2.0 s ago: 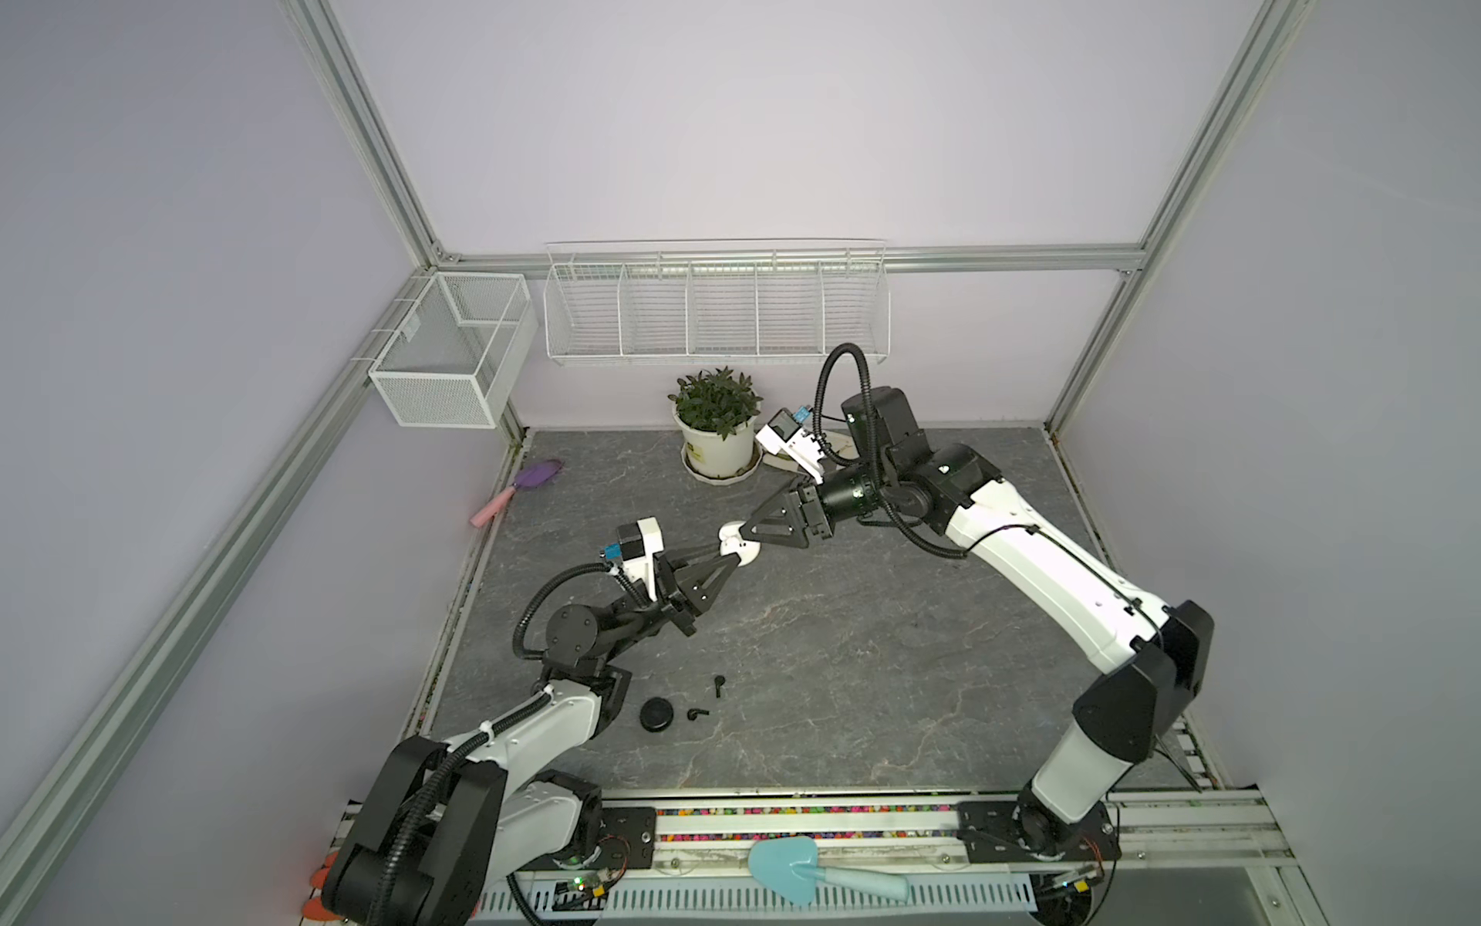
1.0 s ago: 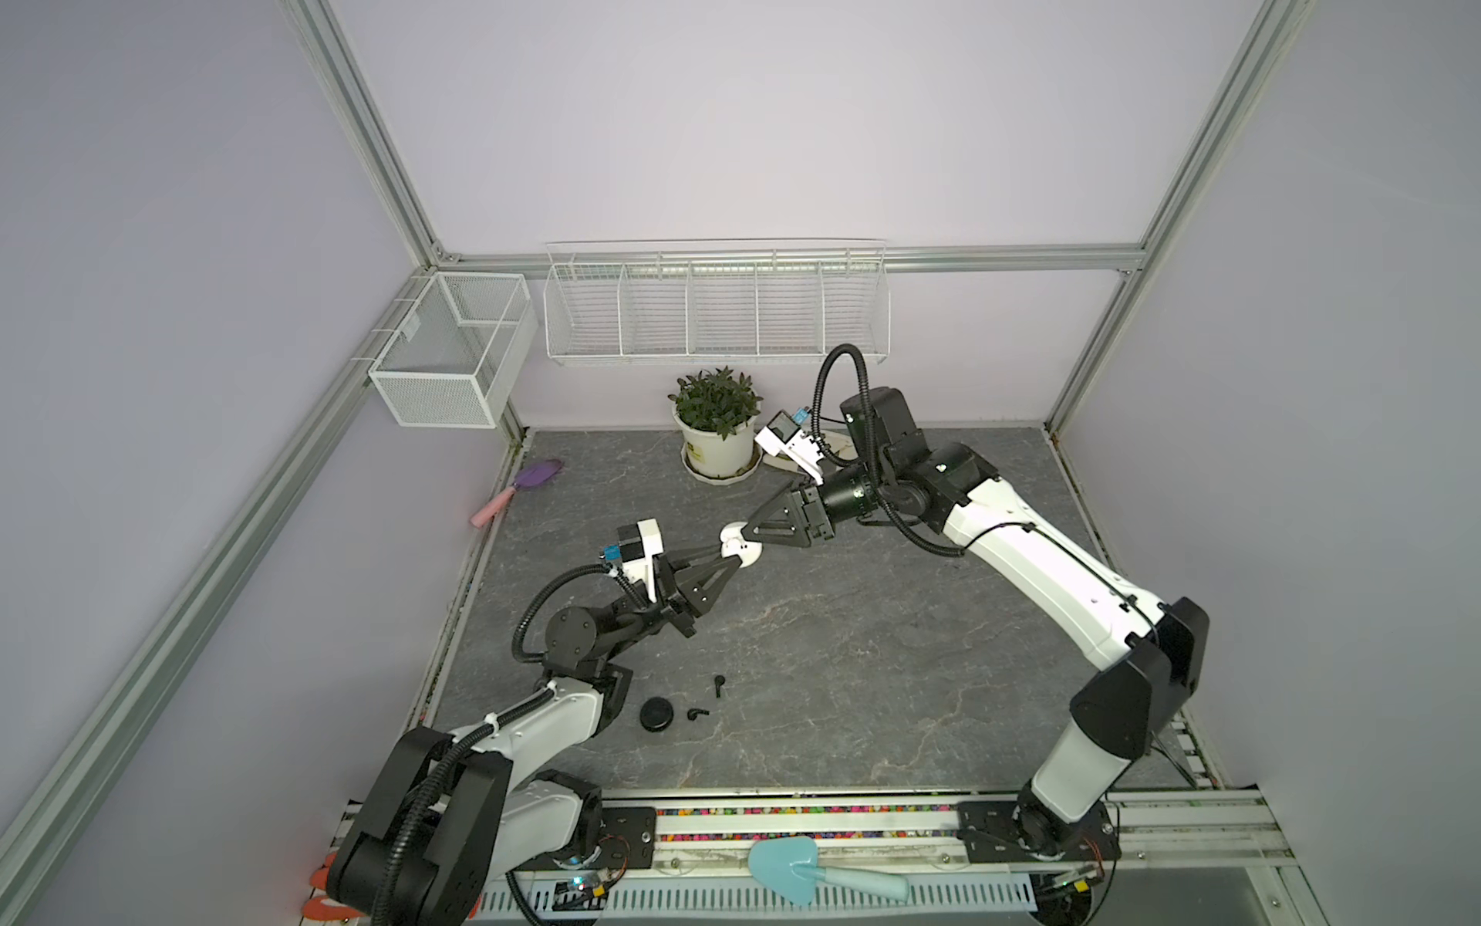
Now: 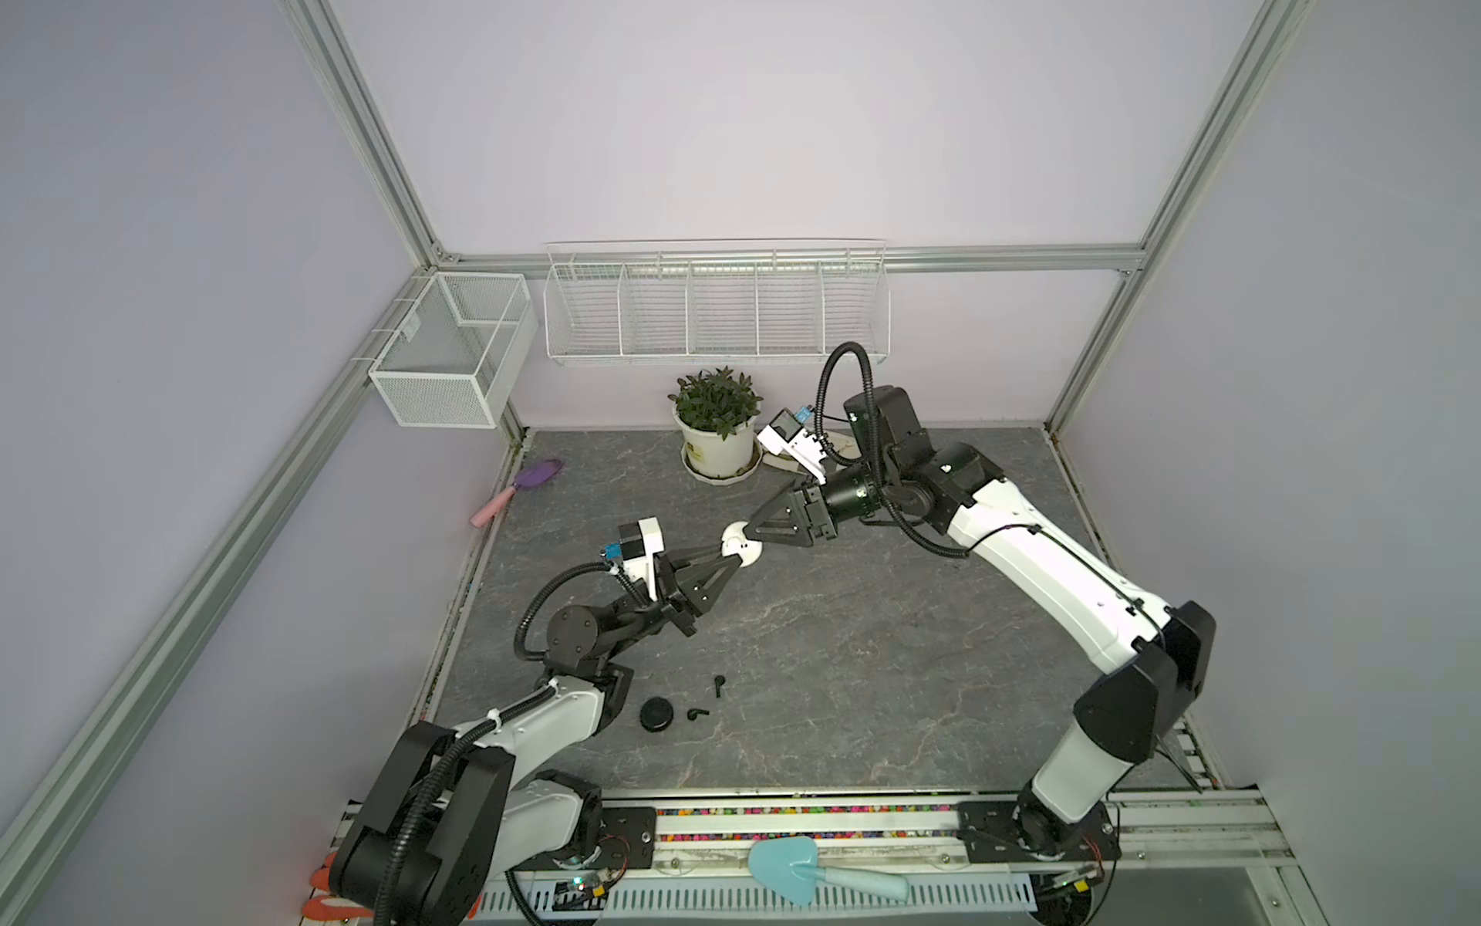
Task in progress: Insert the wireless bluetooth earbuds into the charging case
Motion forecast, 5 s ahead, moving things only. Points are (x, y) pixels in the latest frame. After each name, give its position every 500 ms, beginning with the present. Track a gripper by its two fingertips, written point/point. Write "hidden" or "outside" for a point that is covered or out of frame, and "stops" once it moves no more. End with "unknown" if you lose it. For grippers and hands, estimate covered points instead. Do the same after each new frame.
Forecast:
left gripper: (724, 549)/(743, 560) (727, 551)/(743, 560) (736, 553)/(752, 566) (738, 553)/(754, 567) (738, 556)/(754, 568) (738, 557)/(754, 569) (737, 552)/(754, 563) (734, 544)/(750, 553) (734, 539)/(750, 549) (741, 528)/(755, 537) (745, 524)/(758, 533)
right gripper: (743, 530)/(745, 537) (752, 537)/(754, 546) (758, 526)/(760, 535) (759, 536)/(761, 544) (759, 540)/(761, 547) (758, 543)/(761, 550) (758, 537)/(762, 548) (778, 528)/(775, 558) (761, 516)/(766, 542) (769, 507)/(772, 528) (772, 506)/(769, 526)

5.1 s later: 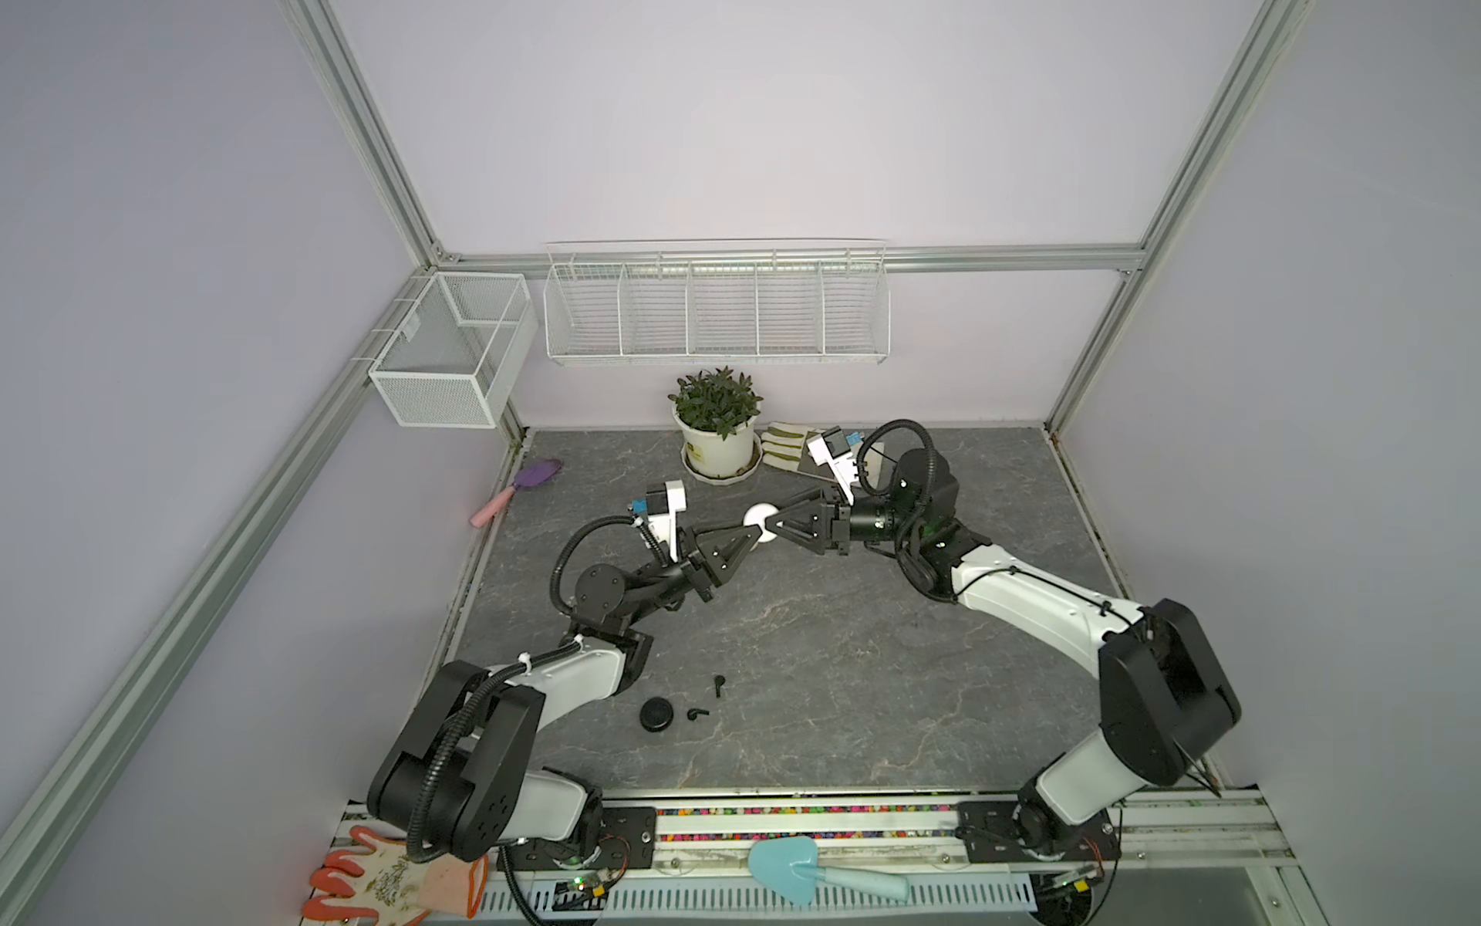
left gripper: (745, 523)/(759, 532) (745, 523)/(759, 532) (744, 522)/(756, 534) (740, 525)/(751, 538) (735, 532)/(745, 542) (730, 539)/(739, 546) (729, 537)/(738, 545) (728, 536)/(737, 544) (727, 535)/(736, 544) (727, 538)/(736, 546) (689, 549)/(699, 565)
right gripper: (773, 507)/(768, 526) (773, 507)/(767, 522) (773, 512)/(768, 525) (777, 516)/(772, 528) (783, 518)/(778, 529) (788, 521)/(784, 530) (785, 522)/(780, 531) (782, 522)/(779, 534) (784, 520)/(782, 536) (792, 522)/(790, 542) (739, 625)/(736, 643)

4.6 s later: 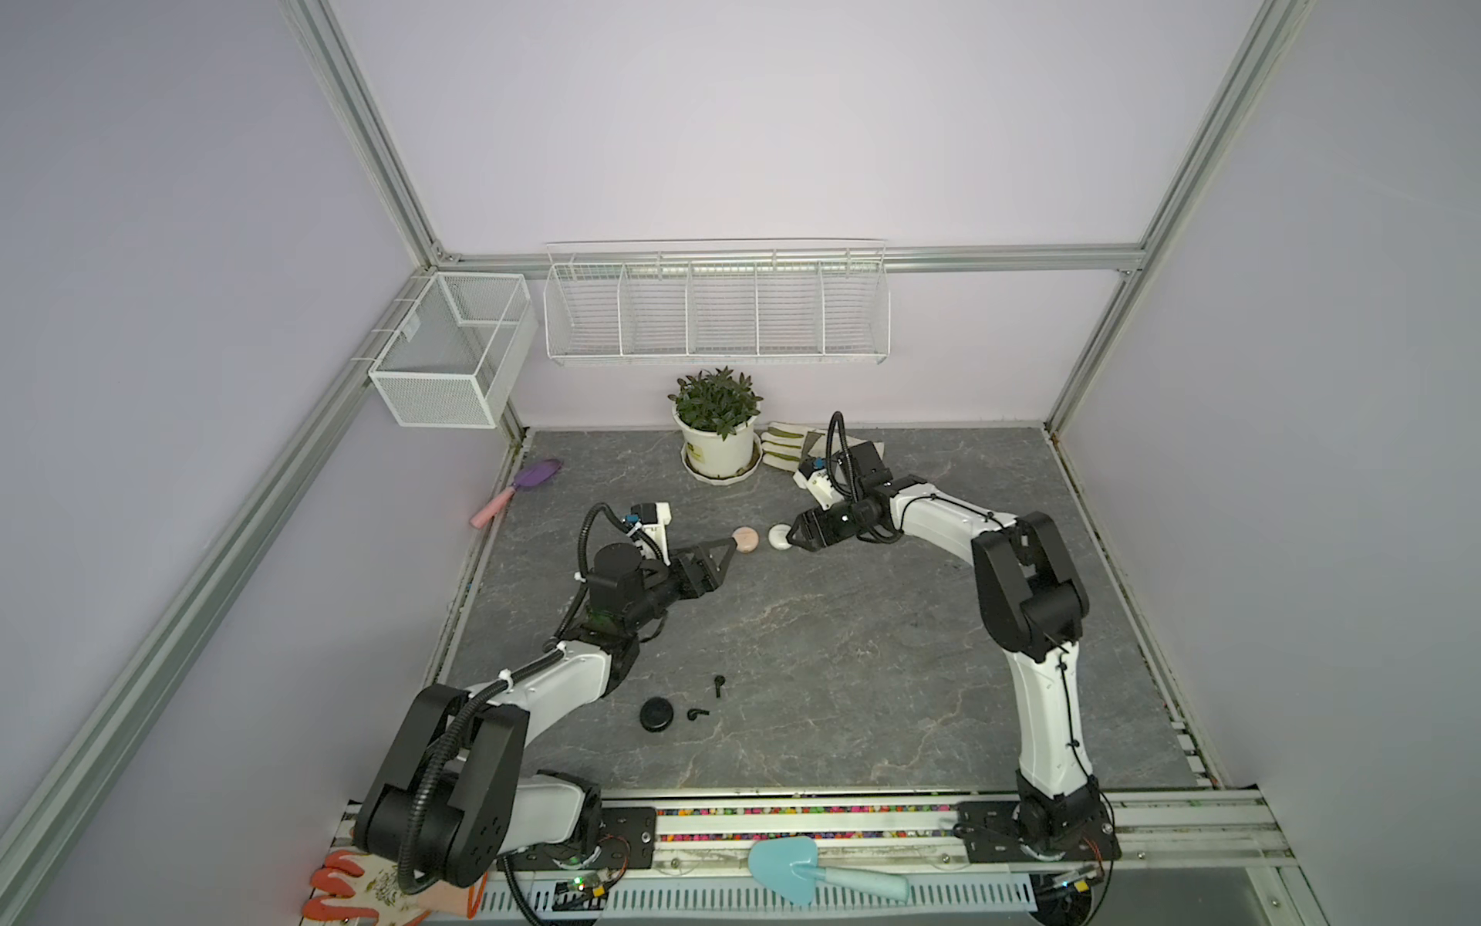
black round charging case: (657, 713) (657, 713) (657, 713) (657, 713) (657, 713) (662, 708) (731, 626) (756, 590) stops
left gripper: (727, 539)/(736, 546) (684, 551)/(693, 568) (652, 557)/(663, 578) (627, 560)/(641, 581) (625, 563)/(639, 583) (622, 563)/(636, 583) (685, 572)/(694, 585) (720, 583)/(727, 591) (729, 588)/(736, 595) stops
right gripper: (794, 523)/(791, 544) (731, 641)/(727, 658) (685, 693)/(681, 712) (650, 701)/(648, 727) (650, 704)/(648, 725) (655, 699)/(653, 720) (724, 616)/(724, 637) (749, 581)/(749, 601) stops

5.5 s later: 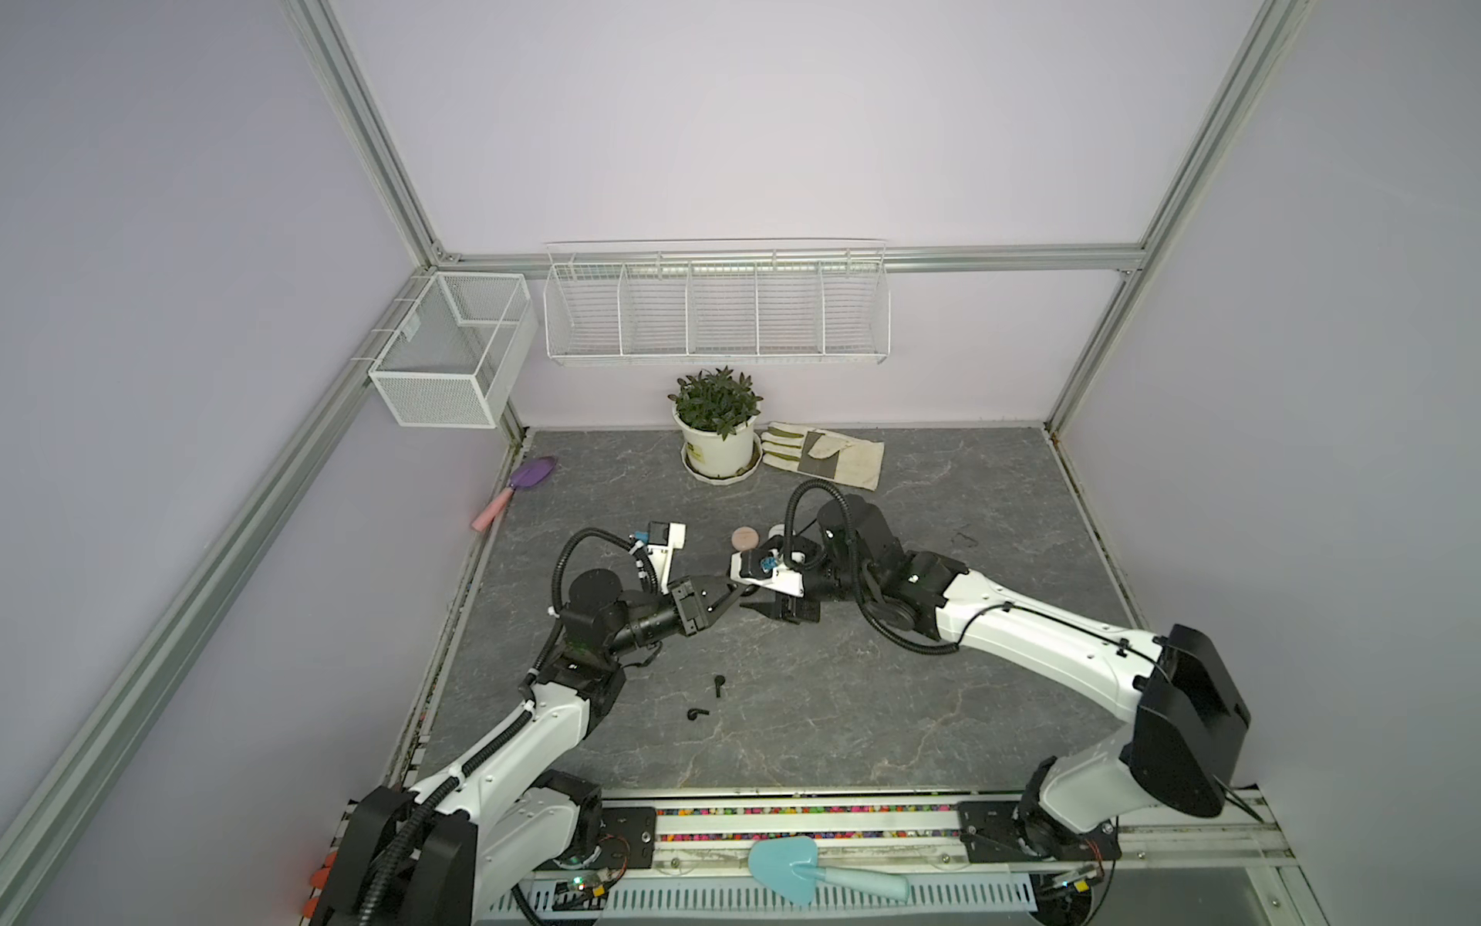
black round charging case: (747, 583) (746, 581) (750, 588) (751, 590) (750, 590) (750, 589) (747, 586) (733, 574) (710, 567) (685, 568) (675, 570)
left gripper: (736, 576)/(747, 590) (735, 581)/(750, 594) (737, 590)/(755, 600) (738, 593)/(757, 602) (738, 593)/(757, 602) (737, 593)/(755, 602) (736, 593)/(754, 602) (723, 581)/(741, 590) (702, 575)/(721, 583) (678, 577)/(696, 584) (668, 580)/(687, 587)
right gripper: (743, 572)/(743, 602) (767, 569)/(765, 599) (767, 567)/(769, 595) (758, 569)/(763, 594) (754, 569)/(759, 591) (752, 567)/(758, 588) (747, 558)/(757, 579) (768, 561)/(765, 577) (760, 601)/(758, 618) (722, 665)/(732, 686) (710, 675)/(722, 694)

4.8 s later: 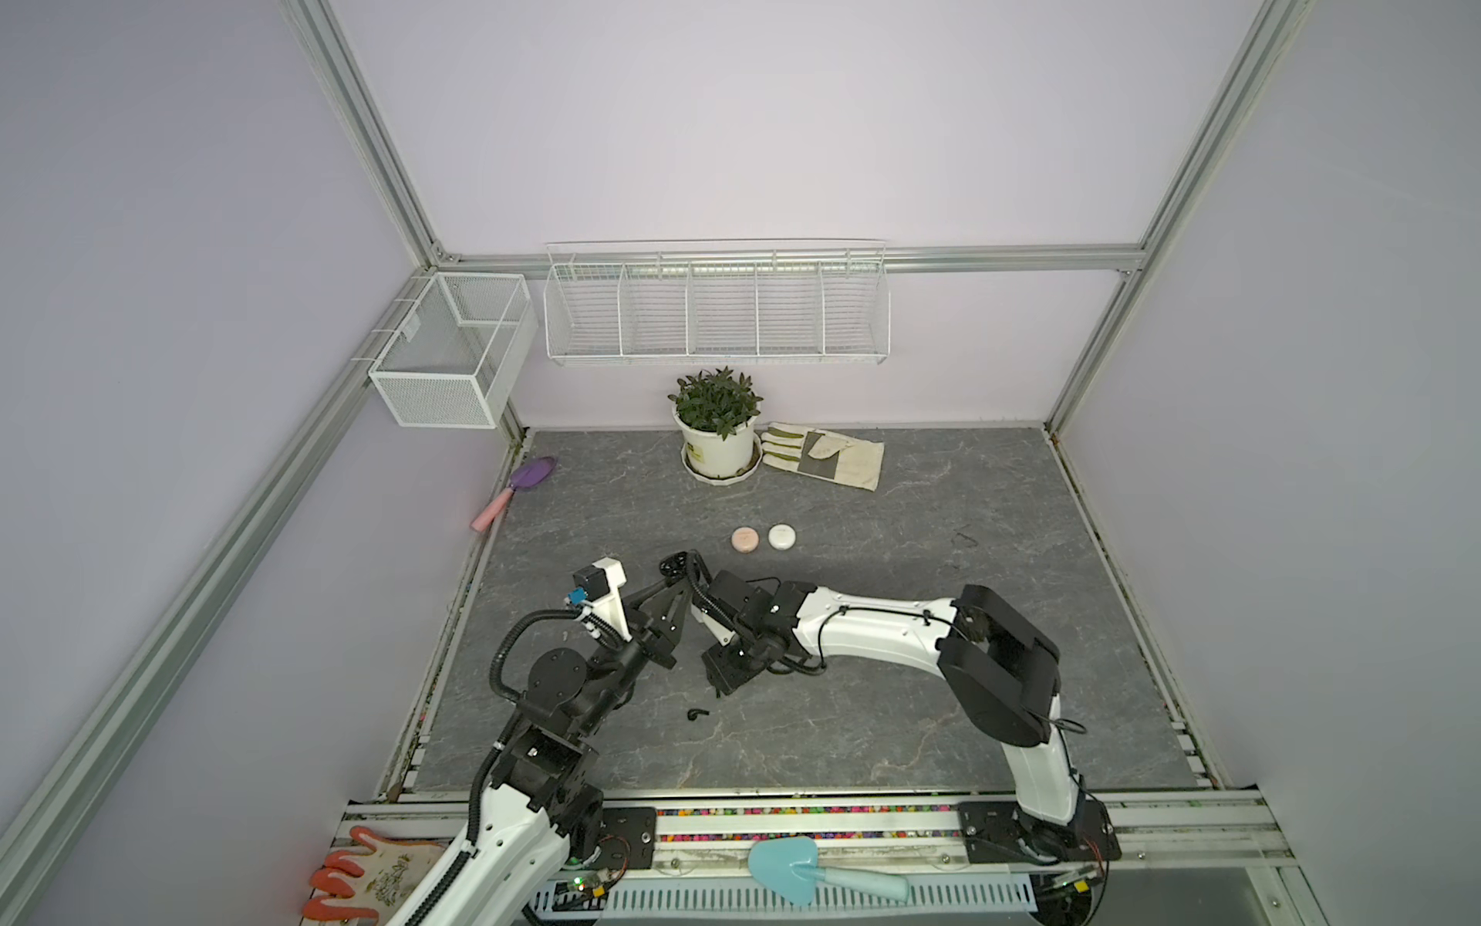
right gripper: (710, 674)/(722, 694) (710, 676)/(722, 694) (710, 676)/(724, 692) (715, 680)/(726, 694) (734, 678)/(746, 693) (746, 676)/(758, 690) stops

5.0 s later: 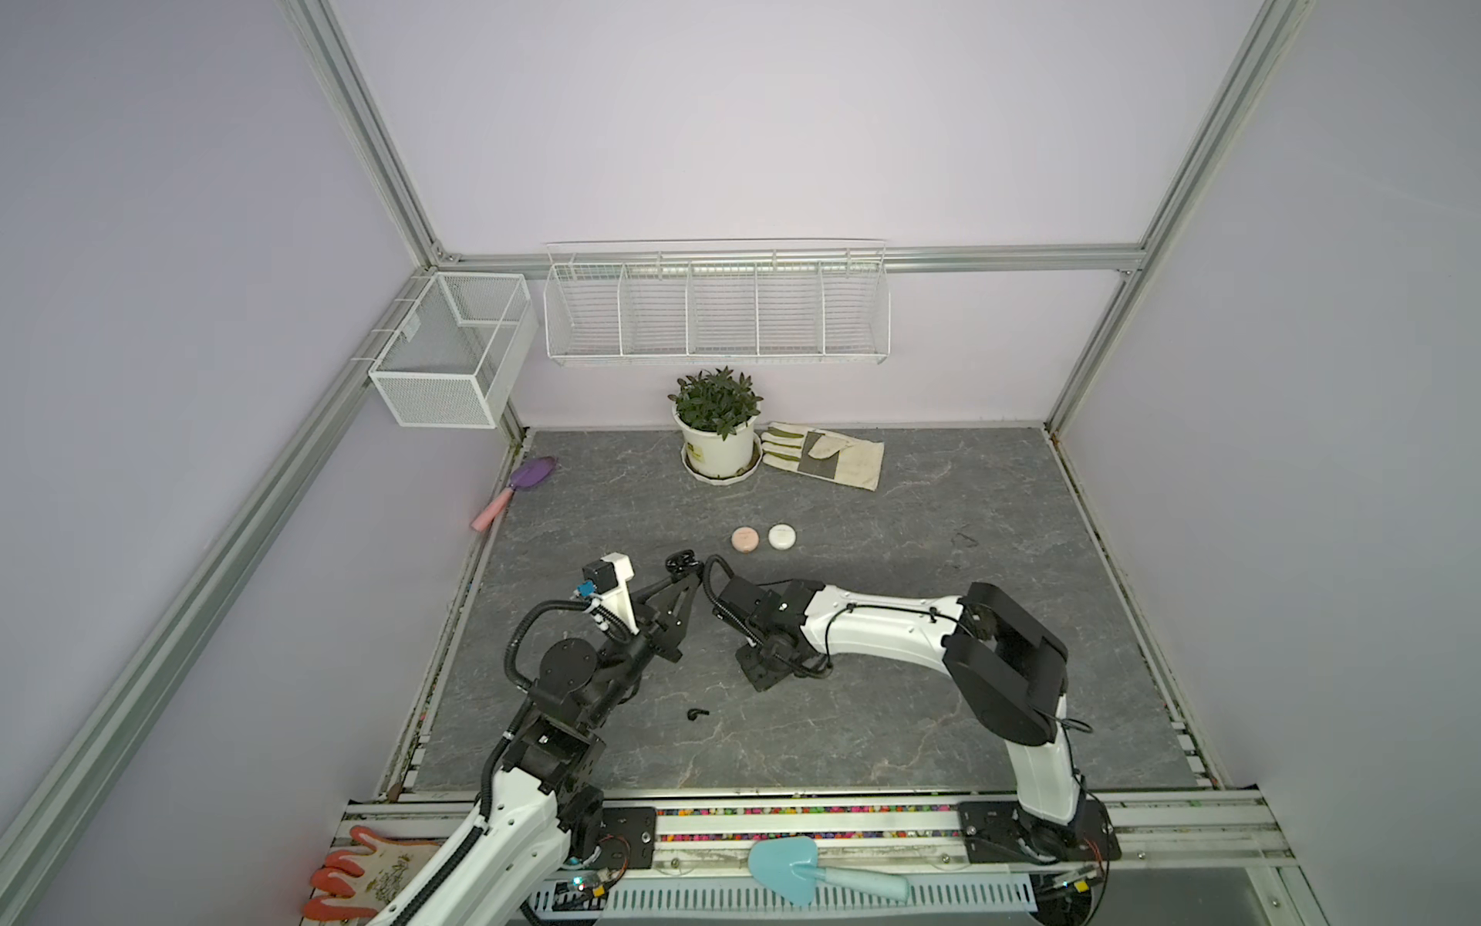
black round charging case: (683, 565) (699, 571) (705, 576) (715, 575) (727, 573) stops
black earbud: hidden hidden hidden hidden hidden (759, 542) (745, 553) (742, 556) stops
left gripper: (676, 574)/(697, 581) (691, 581)/(710, 588) (697, 586)/(717, 593) (705, 585)/(725, 592) (717, 582)/(736, 590) stops
right gripper: (750, 676)/(759, 690) (758, 663)/(767, 677) (768, 634)/(777, 649) (778, 587)/(786, 599) (775, 550)/(779, 559) (759, 537)/(761, 546) (745, 549)/(747, 558) (742, 552)/(744, 561) stops

